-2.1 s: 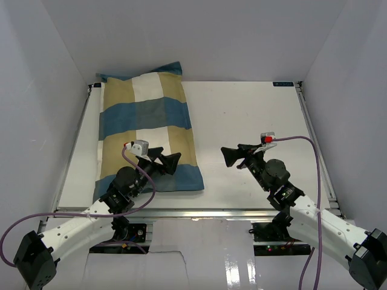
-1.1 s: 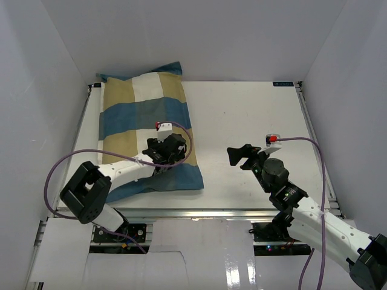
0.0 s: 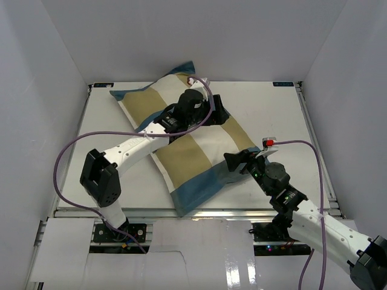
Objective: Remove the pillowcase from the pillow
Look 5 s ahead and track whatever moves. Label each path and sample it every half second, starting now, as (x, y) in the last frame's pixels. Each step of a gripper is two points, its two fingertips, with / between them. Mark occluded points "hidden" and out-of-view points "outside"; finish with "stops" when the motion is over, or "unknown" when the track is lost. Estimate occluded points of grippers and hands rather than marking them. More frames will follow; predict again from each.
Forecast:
blue and tan checked pillowcase: (184, 137) (184, 137) (184, 137) (186, 136) (197, 133) (181, 130) (157, 127) (181, 143) (184, 150) (178, 148) (176, 150)
robot's left gripper: (210, 117)/(227, 116) (135, 154)/(149, 144) (151, 149)/(157, 143) (156, 128)/(156, 128) (170, 135)/(170, 135) (166, 136)/(166, 136) (171, 103)/(171, 103) (182, 104)/(194, 101) (166, 115)/(183, 114) (168, 158)/(183, 156) (181, 151)/(197, 151)
robot's right gripper: (225, 153)/(240, 152) (225, 154)/(240, 152) (224, 154)/(240, 152) (193, 165)/(207, 151) (176, 178)/(188, 162) (192, 157)/(193, 156) (205, 125)/(205, 125) (214, 110)/(222, 106) (209, 117)/(228, 113) (213, 153)/(229, 151) (218, 127)/(236, 124)

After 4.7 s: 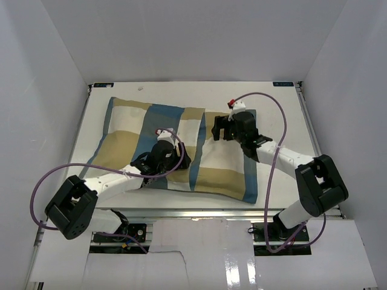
blue and tan checked pillowcase: (174, 149) (177, 150) (178, 150) (177, 151) (176, 152) (176, 152) (176, 152) (178, 152) (181, 154) (184, 154) (190, 152)
cream pillow with yellow edge: hidden hidden hidden hidden hidden hidden (176, 152) (178, 152) (181, 154) (184, 154) (190, 152)
robot's left gripper: (176, 161)/(191, 160) (182, 153)/(197, 153) (189, 157)/(189, 157) (180, 151)/(180, 151) (177, 159)/(177, 159) (179, 163)/(179, 163) (178, 163)/(178, 163) (178, 164)/(178, 164) (194, 157)/(207, 158) (199, 164)/(210, 165) (208, 162)/(219, 163)
robot's right gripper: (212, 130)/(229, 127) (217, 148)/(233, 145) (220, 155)/(236, 154) (226, 154)/(243, 155) (219, 144)/(235, 143) (192, 159)/(207, 155) (200, 160)/(204, 159) (217, 162)/(217, 162) (218, 162)/(218, 162) (220, 160)/(220, 160) (223, 163)/(223, 163)

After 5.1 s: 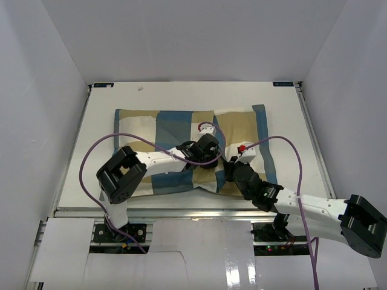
blue and tan checked pillowcase: (190, 152) (187, 152) (176, 157) (171, 159) (171, 159) (174, 158) (171, 153) (154, 139) (150, 142) (152, 145) (156, 146)
cream pillow with yellow edge: (190, 152) (187, 153) (177, 157) (173, 159) (172, 159) (175, 158) (171, 153) (154, 140) (150, 142) (152, 145) (156, 146)
robot's left gripper: (213, 162)/(216, 162) (208, 157)/(208, 157) (195, 159)/(195, 159) (186, 154)/(194, 154) (208, 160)/(223, 164) (216, 164)/(216, 164) (208, 151)/(208, 151) (180, 126)/(180, 126) (187, 137)/(187, 137) (193, 139)/(193, 139) (192, 142)/(192, 142)
robot's right gripper: (224, 163)/(224, 163) (237, 161)/(237, 161) (235, 162)/(235, 162) (231, 164)/(231, 164) (231, 164)/(231, 164) (233, 165)/(233, 165) (234, 163)/(234, 163) (241, 175)/(241, 175) (222, 165)/(231, 161) (197, 151)/(210, 145) (209, 148)/(209, 148)

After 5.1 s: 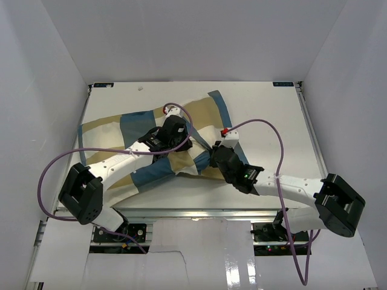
blue and tan checked pillowcase: (157, 147) (157, 148) (155, 152) (154, 151) (155, 154) (154, 153) (158, 150) (164, 147) (166, 147) stops
cream pillow with yellow edge: (157, 147) (157, 148) (155, 152) (154, 152) (155, 154) (153, 153) (154, 150) (157, 146) stops
robot's right gripper: (211, 150)/(211, 150) (218, 151)/(218, 151) (219, 147)/(219, 147) (217, 141)/(217, 141) (209, 150)/(209, 150) (201, 159)/(201, 159) (203, 161)/(210, 159) (205, 162)/(211, 159) (206, 165)/(213, 160) (198, 167)/(211, 161) (205, 158)/(211, 159)

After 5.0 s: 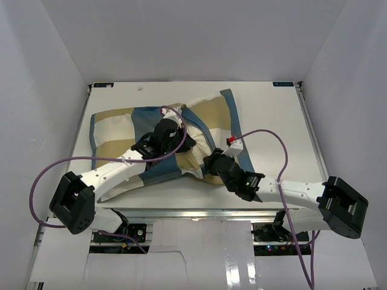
blue and tan checked pillowcase: (167, 144) (166, 148) (167, 152) (169, 155) (170, 156) (171, 156) (168, 156) (165, 157) (162, 159) (163, 162) (170, 168)
cream pillow with yellow edge: (160, 147) (159, 150) (160, 153) (162, 157) (163, 158) (164, 159) (162, 159) (160, 160) (159, 162) (161, 165) (168, 171)
robot's left gripper: (195, 142)/(195, 142) (193, 141)/(193, 141) (195, 142)/(195, 142) (197, 143)/(208, 144) (204, 156)/(217, 160) (211, 158)/(211, 158) (207, 153)/(207, 153) (203, 146)/(203, 146) (201, 146)/(201, 146) (198, 146)/(198, 146) (201, 144)/(201, 144)
robot's right gripper: (205, 158)/(211, 159) (207, 158)/(214, 159) (211, 160)/(215, 160) (214, 163)/(216, 163) (214, 163)/(216, 163) (216, 164)/(223, 163) (223, 162)/(224, 162) (224, 155)/(225, 155) (223, 152)/(224, 153) (223, 151)/(224, 151) (230, 152)/(230, 152)

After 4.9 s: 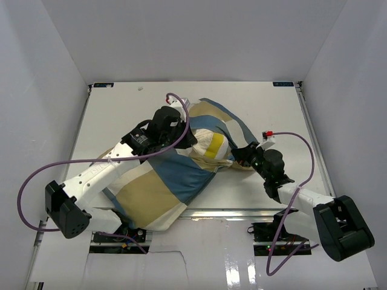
blue and tan checked pillowcase: (171, 167) (168, 170) (170, 173) (173, 174) (173, 174) (169, 174) (170, 172) (170, 170) (170, 170) (171, 170) (180, 165)
cream pillow with yellow edge: (169, 170) (168, 174) (167, 178) (167, 179) (167, 180) (167, 177) (168, 171) (169, 170) (172, 170) (174, 169) (189, 159)
robot's left gripper: (196, 140)/(196, 140) (211, 157)/(211, 157) (206, 166)/(206, 166) (204, 170)/(204, 170) (206, 172)/(206, 172) (203, 164)/(203, 164) (199, 165)/(199, 165) (204, 155)/(204, 155) (195, 161)/(209, 164) (178, 174)/(193, 174) (176, 169)/(192, 169)
robot's right gripper: (233, 150)/(233, 150) (222, 150)/(223, 150) (226, 156)/(234, 156) (228, 136)/(241, 134) (208, 143)/(217, 139) (205, 129)/(205, 129) (213, 125)/(213, 125) (217, 100)/(229, 105) (219, 126)/(230, 125) (207, 145)/(217, 141) (210, 139)/(211, 139)

